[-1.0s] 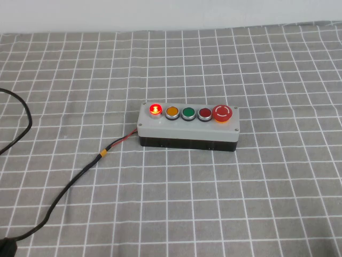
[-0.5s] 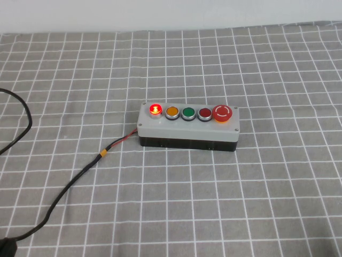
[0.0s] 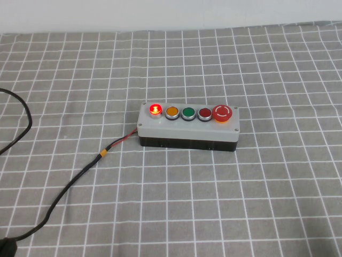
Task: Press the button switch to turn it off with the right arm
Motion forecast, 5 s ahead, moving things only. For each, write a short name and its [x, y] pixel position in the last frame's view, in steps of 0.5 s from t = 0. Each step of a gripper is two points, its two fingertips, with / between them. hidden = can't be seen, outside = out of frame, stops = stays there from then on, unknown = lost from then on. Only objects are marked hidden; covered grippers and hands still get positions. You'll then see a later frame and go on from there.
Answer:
right gripper: outside outside outside outside [281, 46]/[280, 37] [178, 83]/[175, 75] [139, 109]/[134, 102] [137, 107]/[133, 100] [140, 105]/[136, 98] [143, 108]/[139, 101] [141, 64]/[137, 57]

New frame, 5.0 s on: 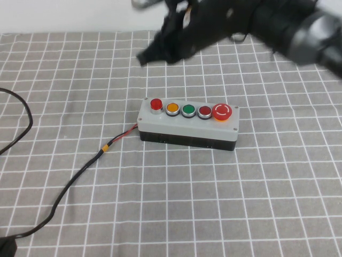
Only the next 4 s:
right gripper: [141, 64]/[137, 57] [178, 8]/[175, 1] outside outside outside outside outside outside outside

